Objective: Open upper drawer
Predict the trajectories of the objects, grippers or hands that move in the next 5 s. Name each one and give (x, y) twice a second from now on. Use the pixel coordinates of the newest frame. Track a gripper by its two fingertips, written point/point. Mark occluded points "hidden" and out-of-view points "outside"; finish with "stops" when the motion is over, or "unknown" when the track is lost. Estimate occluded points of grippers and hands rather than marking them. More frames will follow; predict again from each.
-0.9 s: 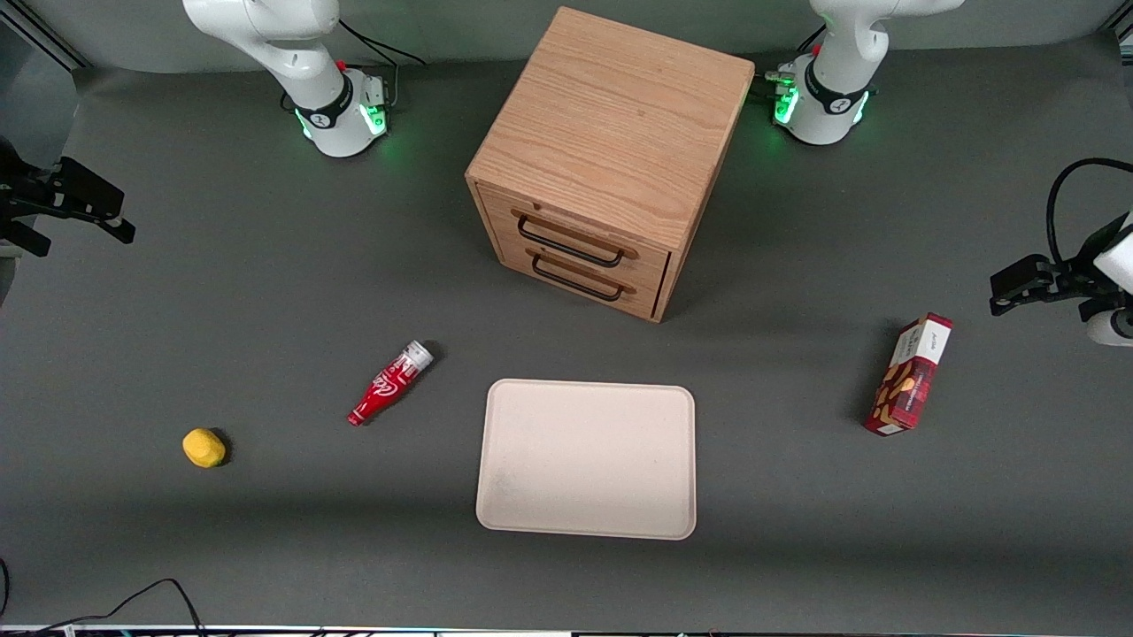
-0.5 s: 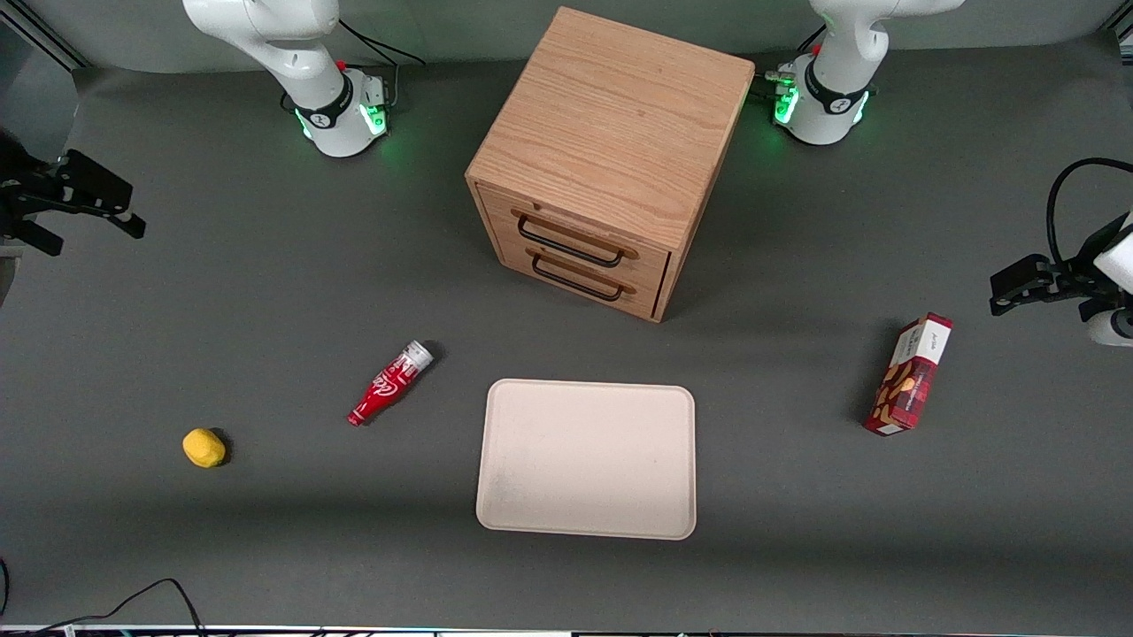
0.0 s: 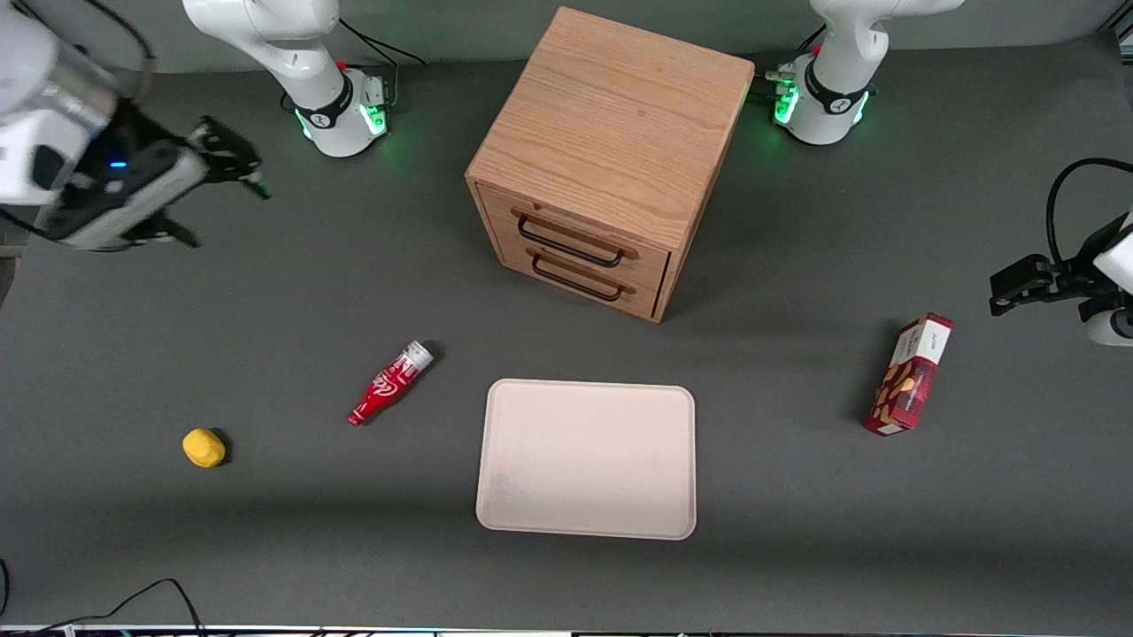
upper wooden drawer with black handle: (598, 170) (598, 170) (598, 170) (598, 170) (598, 170) (598, 170) (598, 170) (581, 208) (561, 250) (546, 284) (540, 297)
gripper: (200, 240)/(264, 195) (359, 244)/(403, 191) (443, 264)/(481, 212) (501, 298)/(536, 248) (537, 294)/(570, 246) (541, 292)/(572, 246) (538, 295)/(568, 249) (513, 335)/(546, 290) (473, 382)/(511, 337) (438, 413)/(481, 370) (427, 427)/(471, 385)

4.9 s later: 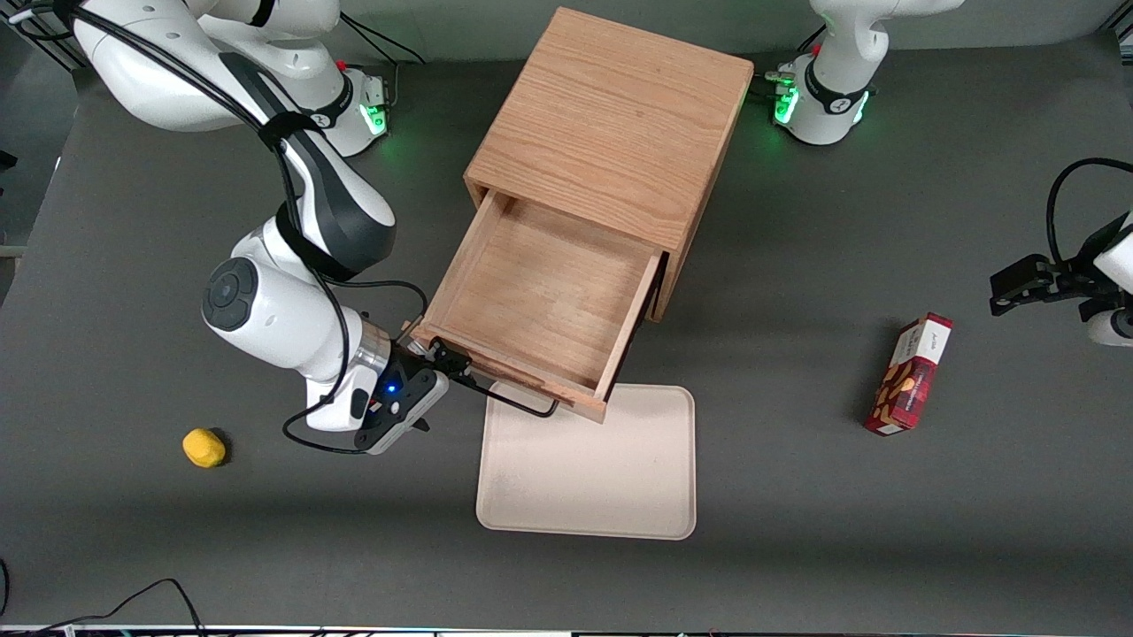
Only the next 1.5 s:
gripper: (427, 426)/(470, 385) (414, 401)/(460, 358) (216, 279)/(287, 246) (37, 229)/(117, 221)

